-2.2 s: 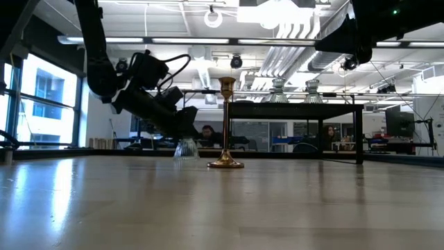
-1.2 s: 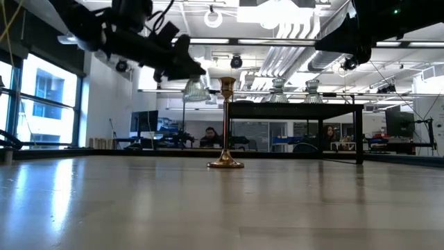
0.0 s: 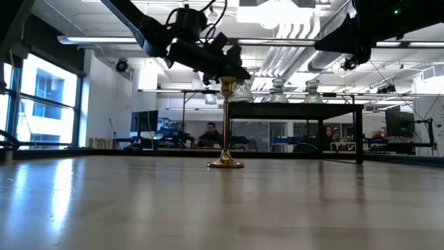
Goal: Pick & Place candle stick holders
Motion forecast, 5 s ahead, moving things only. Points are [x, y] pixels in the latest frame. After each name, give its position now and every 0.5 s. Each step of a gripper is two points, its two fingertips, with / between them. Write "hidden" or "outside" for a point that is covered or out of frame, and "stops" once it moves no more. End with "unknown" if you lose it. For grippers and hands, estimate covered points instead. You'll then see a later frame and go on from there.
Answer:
robot's left gripper: [244, 81]/[249, 78] [245, 82]/[251, 79] [249, 85]/[254, 83] [249, 86]/[255, 84] [248, 85]/[255, 83] [248, 87]/[255, 85] [248, 88]/[257, 85] [241, 83]/[248, 81] [242, 95]/[243, 95] [245, 92]/[245, 92] [250, 87]/[250, 87]

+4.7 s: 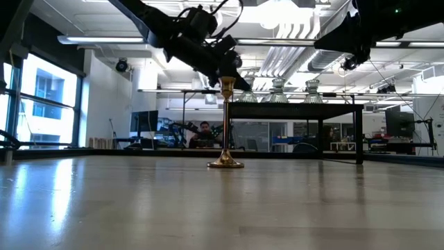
short brass candlestick: [226, 123] [226, 123] [226, 123] [226, 123] [226, 123] [226, 123] [226, 123] [226, 123] [234, 99] [256, 70] [273, 68]
robot's left gripper: [248, 90]/[248, 90] [249, 89]/[249, 89] [251, 85]/[251, 85] [251, 83]/[251, 83] [251, 85]/[251, 85] [227, 58]/[227, 58] [175, 65]/[175, 65] [168, 77]/[168, 77] stops
robot's right gripper: [313, 45]/[313, 45] [313, 44]/[313, 44] [313, 44]/[313, 44] [313, 44]/[313, 44] [313, 39]/[313, 39] [308, 18]/[308, 18] [265, 85]/[265, 85] [219, 107]/[228, 112] [213, 100]/[216, 101] [254, 40]/[256, 41] [265, 54]/[266, 54]

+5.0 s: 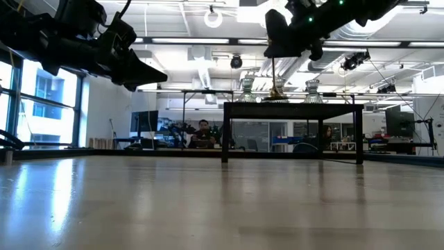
short brass candlestick: [273, 68] [282, 69] [285, 73] stops
robot's left gripper: [167, 78]/[167, 78] [167, 78]/[167, 78] [167, 78]/[167, 78] [167, 78]/[167, 78] [167, 78]/[167, 78] [167, 78]/[167, 78] [167, 77]/[167, 77] [160, 82]/[160, 82] [86, 54]/[86, 54] outside outside
robot's right gripper: [265, 54]/[266, 54] [272, 59]/[274, 60] [278, 62]/[280, 63] [277, 66]/[280, 68] [277, 56]/[287, 61] [289, 6]/[293, 10] outside [346, 38]/[346, 38] [329, 56]/[329, 56] [326, 54]/[326, 54] [322, 44]/[322, 44]

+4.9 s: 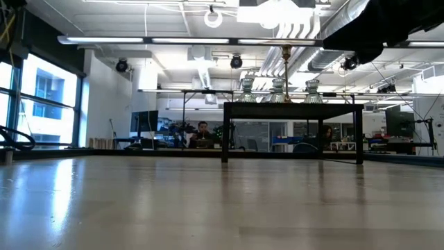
tall brass candlestick: hidden hidden hidden hidden [99, 35] [228, 68] [250, 90] [258, 70] [256, 33] [246, 51] [249, 58]
robot's left gripper: outside outside outside outside outside [238, 1]/outside [255, 47]/[255, 46] [260, 36]/[261, 34] outside [249, 25]/[250, 24] [252, 32]/[253, 30]

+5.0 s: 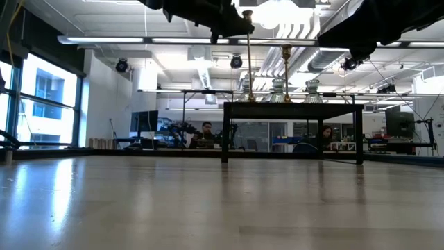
robot's left gripper: [252, 32]/[253, 30] [252, 34]/[253, 31] [249, 32]/[252, 26] [224, 40]/[224, 38] [202, 66]/[201, 65] [196, 74]/[195, 73] [195, 73]/[194, 71] [194, 72]/[193, 71] [194, 72]/[193, 71] stops
robot's right gripper: [317, 42]/[317, 42] [317, 42]/[317, 42] [317, 42]/[317, 42] [316, 30]/[316, 30] outside outside outside outside outside outside outside

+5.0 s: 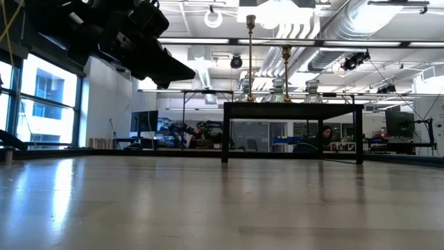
medium brass candlestick: hidden hidden [340, 80] [346, 90] [351, 101] [351, 101] [351, 101] [351, 101] [350, 100] [349, 100] [328, 64]
robot's right gripper: outside outside/[360, 6] [328, 33]/[331, 37] [337, 54]/[341, 58] [321, 36]/[328, 45] [368, 0]/[367, 4] [407, 65]/[406, 67] [364, 64]/[365, 71] [355, 92]/[365, 97] [332, 82]/[340, 84] [320, 59]/[321, 60]

